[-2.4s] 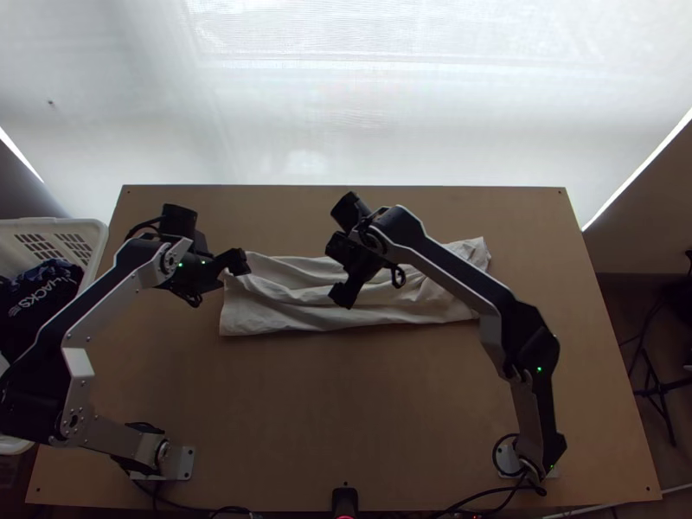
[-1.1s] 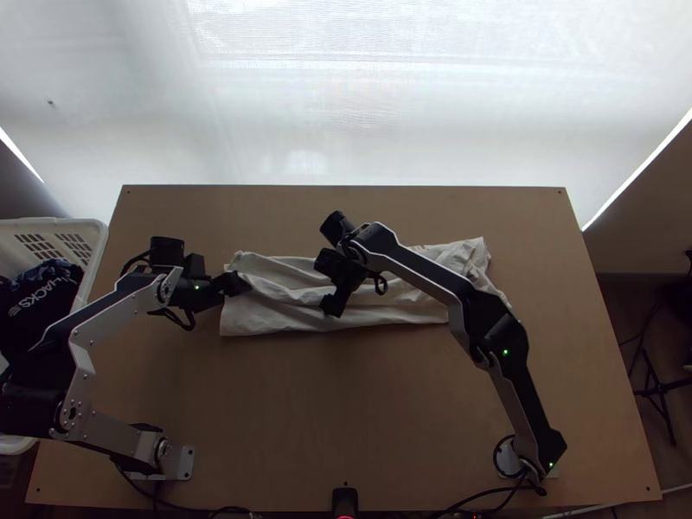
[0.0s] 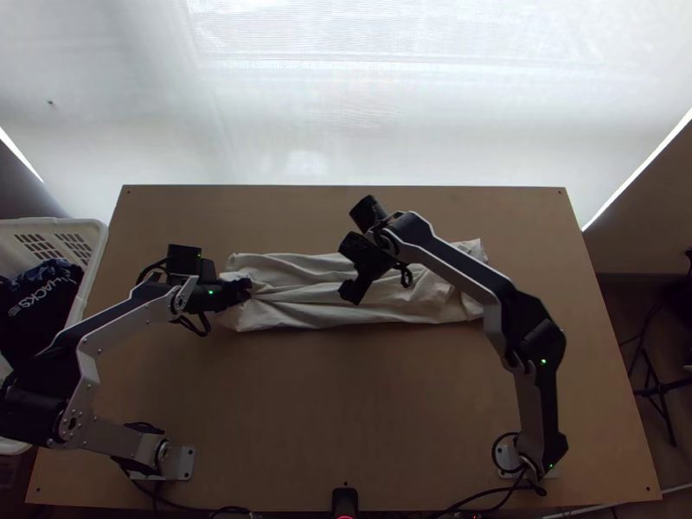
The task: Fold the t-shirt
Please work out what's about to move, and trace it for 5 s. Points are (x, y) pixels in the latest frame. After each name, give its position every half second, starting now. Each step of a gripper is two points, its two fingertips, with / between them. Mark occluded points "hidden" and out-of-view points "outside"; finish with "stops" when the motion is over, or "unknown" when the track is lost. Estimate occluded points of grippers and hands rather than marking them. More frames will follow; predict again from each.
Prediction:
white t-shirt: (355, 289) (302, 290) (263, 281) (280, 275) (313, 283) (326, 287) (338, 288) stops
robot's left gripper: (248, 301)/(250, 300) (189, 303)/(190, 302) (143, 264)/(145, 263) (185, 237)/(187, 236) (268, 259)/(270, 258) (325, 267)/(326, 267) (370, 284)/(372, 284) (373, 274)/(404, 273) (317, 255)/(349, 257) (282, 264)/(314, 270) (261, 251)/(294, 253)
robot's right gripper: (339, 300)/(357, 274) (373, 285)/(396, 260) (387, 290)/(412, 266) (402, 291)/(428, 270) (414, 293)/(441, 272) (421, 298)/(449, 279) (420, 302)/(447, 284) (417, 304)/(444, 285) (397, 280)/(424, 260) (334, 318)/(351, 297) (310, 311)/(325, 292)

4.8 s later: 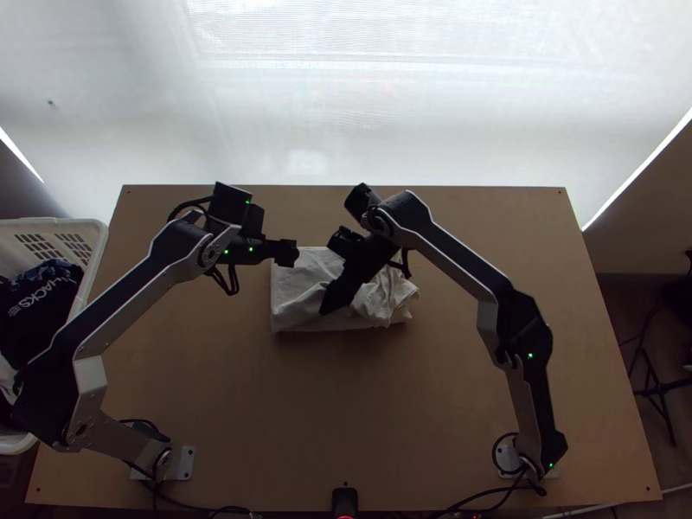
white t-shirt: (342, 288) (342, 288) (342, 288) (342, 288) (342, 289) (342, 290) (342, 290) (341, 290) (341, 290) (367, 279) (431, 251)
robot's left gripper: (267, 254)/(300, 258) (256, 247)/(289, 248) (252, 245)/(285, 246) (251, 244)/(284, 243) (250, 243)/(283, 241) (252, 243)/(285, 242) (257, 262)/(291, 262) (264, 264)/(297, 265) (261, 261)/(295, 261) (256, 259)/(290, 259) (249, 256)/(283, 256)
robot's right gripper: (319, 316)/(334, 298) (308, 311)/(323, 289) (311, 302)/(325, 272) (327, 316)/(341, 288) (346, 336)/(361, 310) (368, 348)/(385, 327) (388, 282)/(412, 276) (393, 280)/(413, 286) (368, 284)/(388, 287) (391, 275)/(393, 275) (463, 255)/(465, 255)

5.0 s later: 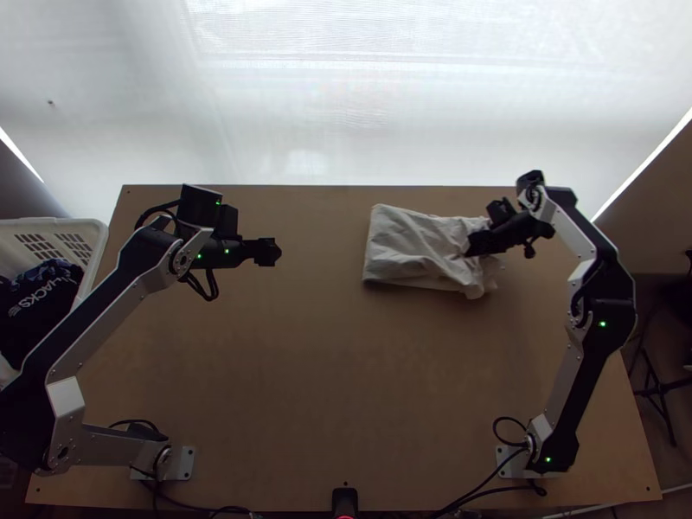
white t-shirt: (431, 251) (492, 248) (526, 257) (532, 259) stops
robot's left gripper: (249, 256)/(283, 256) (247, 255)/(280, 254) (248, 253)/(281, 253) (247, 255)/(281, 255) (245, 256)/(279, 255) (233, 257)/(266, 255) (238, 254)/(271, 253) (232, 254)/(265, 252) (179, 210)/(214, 202) (73, 241)/(115, 230) (78, 294)/(121, 285)
robot's right gripper: (463, 255)/(465, 255) (530, 260)/(533, 261) (567, 278)/(569, 279) (558, 250)/(596, 260) (522, 236)/(560, 240) (546, 253)/(584, 258) (526, 240)/(567, 240) (507, 264)/(546, 263) (520, 196)/(569, 195) (561, 194)/(625, 194) (557, 279)/(615, 281)

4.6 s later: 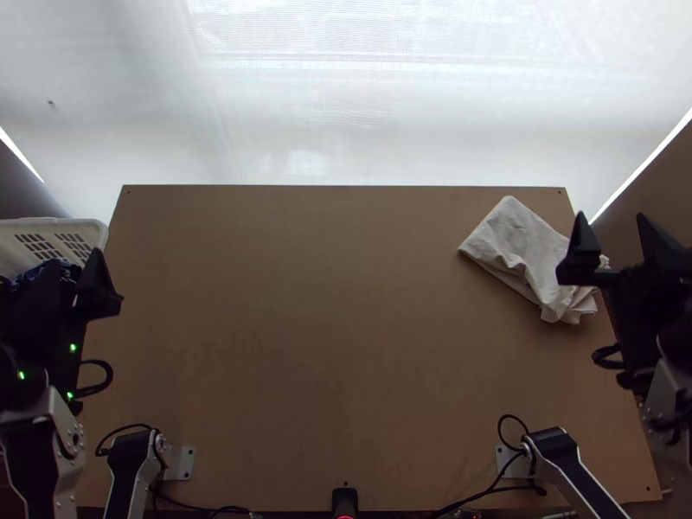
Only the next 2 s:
robot's left gripper: (65, 255)/(108, 244) (85, 300)/(127, 290) (112, 325)/(149, 313) (112, 332)/(149, 319) (113, 333)/(150, 320)
robot's right gripper: (572, 206)/(637, 208) (545, 288)/(600, 290) (510, 312)/(554, 315) (521, 315)/(563, 324) (522, 316)/(563, 325)

